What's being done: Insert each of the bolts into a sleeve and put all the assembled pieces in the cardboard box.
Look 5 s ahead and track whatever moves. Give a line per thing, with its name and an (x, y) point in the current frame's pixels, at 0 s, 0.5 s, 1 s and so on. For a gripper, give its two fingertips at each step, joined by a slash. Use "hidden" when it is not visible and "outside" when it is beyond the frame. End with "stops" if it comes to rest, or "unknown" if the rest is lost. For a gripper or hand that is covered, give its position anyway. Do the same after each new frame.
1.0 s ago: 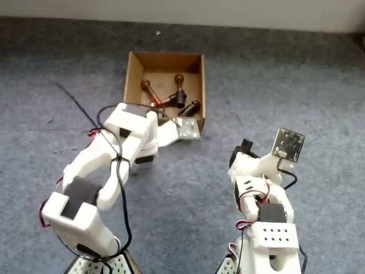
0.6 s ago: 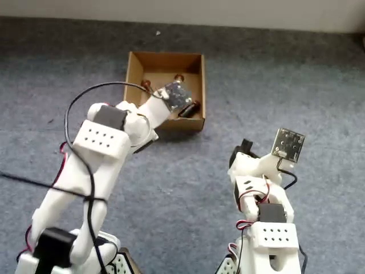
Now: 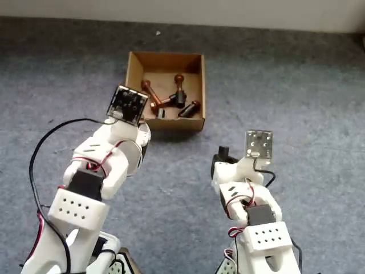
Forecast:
copper bolt: hidden (153, 112) (164, 115) (161, 123) (158, 131) (156, 131) (154, 131) (158, 134) (168, 142) (180, 137) (195, 115)
black sleeve: (223, 155) (204, 156) (181, 159) (175, 159) (169, 159) (167, 159) (166, 158) (167, 154) (171, 147) (179, 137) (195, 115)
left gripper: (135, 123)/(144, 125) (148, 109)/(160, 110) (160, 111)/(171, 112) (155, 117)/(168, 118) (151, 124)/(164, 124) (149, 124)/(162, 124) (148, 124)/(161, 124) (150, 126)/(164, 127) (145, 124)/(164, 127) (124, 123)/(149, 126) (113, 139)/(128, 140)
right gripper: (216, 155)/(228, 157) (197, 159)/(209, 158) (175, 163)/(187, 157) (168, 164)/(179, 155) (161, 164)/(172, 154) (160, 164)/(170, 152) (158, 163)/(168, 151) (159, 158)/(170, 147) (164, 150)/(176, 140) (172, 138)/(185, 131) (186, 116)/(201, 112)

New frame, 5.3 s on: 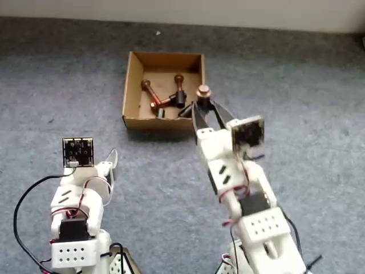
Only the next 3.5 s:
copper bolt: (204, 102) (189, 94) (187, 100) stops
black sleeve: (204, 102) (189, 94) stops
left gripper: (107, 150)/(115, 149) (108, 152)/(116, 151) (108, 152)/(116, 151) (108, 152)/(116, 151) (108, 152)/(116, 151) (113, 163)/(120, 162) (119, 176)/(126, 175) (119, 182)/(126, 182)
right gripper: (194, 103)/(210, 101) (181, 94)/(193, 93) (190, 100)/(197, 100) (198, 132)/(204, 132) (216, 138)/(221, 137) (220, 164)/(224, 162) (220, 195)/(225, 194) (220, 195)/(225, 194)

